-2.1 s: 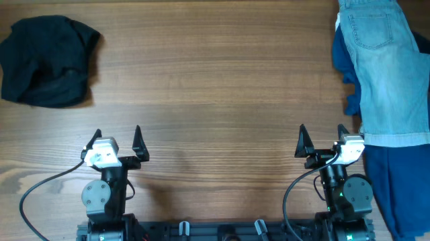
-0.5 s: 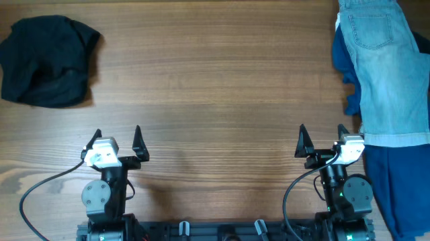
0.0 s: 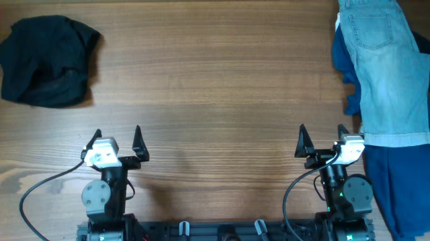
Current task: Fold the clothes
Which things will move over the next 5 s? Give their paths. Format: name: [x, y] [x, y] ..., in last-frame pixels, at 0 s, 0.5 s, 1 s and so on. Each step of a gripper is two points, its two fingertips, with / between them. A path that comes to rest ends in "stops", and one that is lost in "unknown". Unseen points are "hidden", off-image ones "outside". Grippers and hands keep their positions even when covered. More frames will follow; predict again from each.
robot's left gripper: [100, 130]/[137, 127] [100, 130]/[137, 127] [100, 130]/[137, 127] [100, 130]/[137, 127] [100, 130]/[137, 127] [102, 126]/[139, 125] [97, 83]/[135, 78] [120, 82]/[153, 77] [139, 85]/[172, 84] [145, 88]/[177, 87] [158, 90]/[190, 92]
robot's right gripper: [303, 126]/[337, 125] [302, 127]/[337, 125] [297, 129]/[332, 125] [297, 92]/[333, 91] [286, 95]/[320, 94] [281, 98]/[313, 96] [281, 97]/[313, 95] [314, 79]/[349, 86] [333, 70]/[368, 84] [350, 52]/[383, 67] [346, 48]/[375, 60]

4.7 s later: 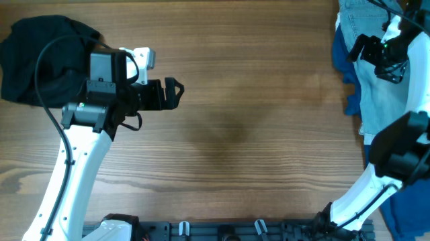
robot's left gripper: [151, 89]/[183, 89] [163, 92]/[195, 94] [181, 91]/[211, 97] [185, 92]/[215, 97] [187, 91]/[216, 96] [188, 88]/[217, 92] stops
robot's right gripper: [347, 58]/[377, 74] [346, 45]/[375, 57] [352, 65]/[379, 80] [354, 67]/[379, 83] [349, 65]/[375, 78] [363, 31]/[401, 40] [338, 77]/[364, 88] [365, 84]/[387, 98] [350, 88]/[366, 98] [355, 89]/[368, 96] [362, 96]/[367, 99]

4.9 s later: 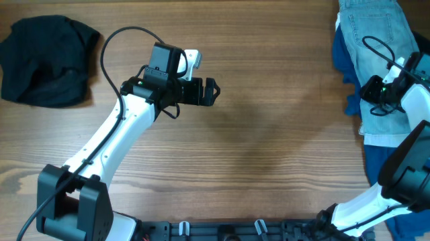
light blue denim shorts: [388, 75] [388, 75] [388, 75] [388, 75] [388, 75] [388, 75] [388, 75] [386, 71] [379, 64] [363, 60] [335, 64]
robot's right gripper: [361, 91]/[371, 98] [344, 109]/[367, 128] [339, 94]/[362, 109] [342, 91]/[363, 103] [365, 99]/[385, 113] [363, 102]/[380, 115] [365, 114]/[365, 114] [365, 112]/[365, 113] [362, 82]/[362, 83] [328, 77]/[328, 77] [287, 76]/[288, 76]

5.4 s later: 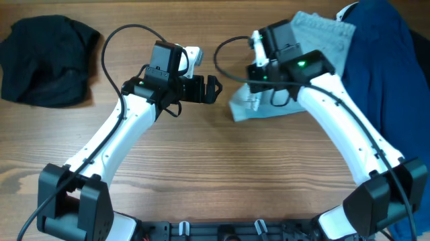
light blue denim shorts: [301, 74] [286, 75] [286, 75] [286, 75] [286, 75] [286, 75] [286, 75] [288, 75] [292, 76] [277, 74] [252, 74]
robot's left gripper: [192, 84]/[220, 88] [191, 85]/[220, 87] [192, 91]/[220, 90] [220, 105]/[245, 104] [242, 127]/[262, 124] [231, 133]/[256, 125] [218, 113]/[238, 102] [230, 109]/[248, 101] [243, 112]/[243, 111] [220, 107]/[221, 107] [184, 110]/[184, 110]
robot's right gripper: [252, 76]/[252, 76] [228, 72]/[261, 62] [312, 49]/[348, 56] [319, 50]/[353, 60] [317, 50]/[350, 60] [315, 50]/[348, 60] stops

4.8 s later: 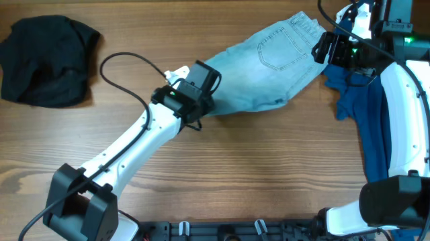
light blue denim shorts: [263, 71] [237, 79] [219, 83] [219, 83] [216, 83] [215, 86] [243, 96] [253, 102] stops
robot's left gripper: [198, 105]/[198, 104] [161, 111]/[161, 110] [132, 123]/[156, 100] [171, 130]/[199, 112] [183, 132]/[212, 116] [192, 122]/[209, 111] [193, 115]/[211, 104] [192, 116]/[212, 104] [185, 116]/[206, 103] [175, 116]/[199, 101] [151, 105]/[175, 89]
robot's right gripper: [313, 51]/[346, 61] [312, 51]/[345, 61] [311, 53]/[343, 63] [285, 75]/[311, 82] [284, 73]/[298, 76] [294, 82]/[295, 82] [316, 77]/[317, 77] [306, 86]/[329, 96] [306, 81]/[326, 90] [288, 106]/[308, 115] [281, 94]/[306, 103]

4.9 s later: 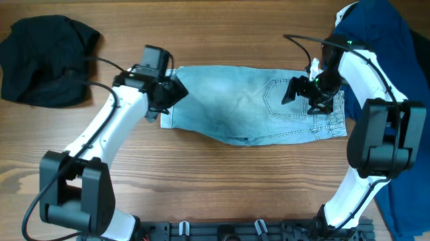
robot's left gripper: [156, 109]/[180, 92] [162, 108]/[188, 95] [170, 113]/[194, 102] [174, 112]/[197, 100] [195, 78]/[214, 74] [200, 59]/[219, 58] [183, 56]/[207, 53] [178, 63]/[203, 59] [175, 64]/[201, 59] [174, 66]/[200, 62] [154, 79]/[178, 68]
robot's right gripper: [283, 102]/[306, 112] [272, 82]/[296, 86] [263, 85]/[289, 88] [270, 72]/[297, 76] [296, 63]/[322, 69] [294, 57]/[319, 61] [316, 30]/[347, 33] [336, 39]/[363, 50] [320, 63]/[342, 78] [319, 73]/[320, 73] [319, 74]/[319, 74]

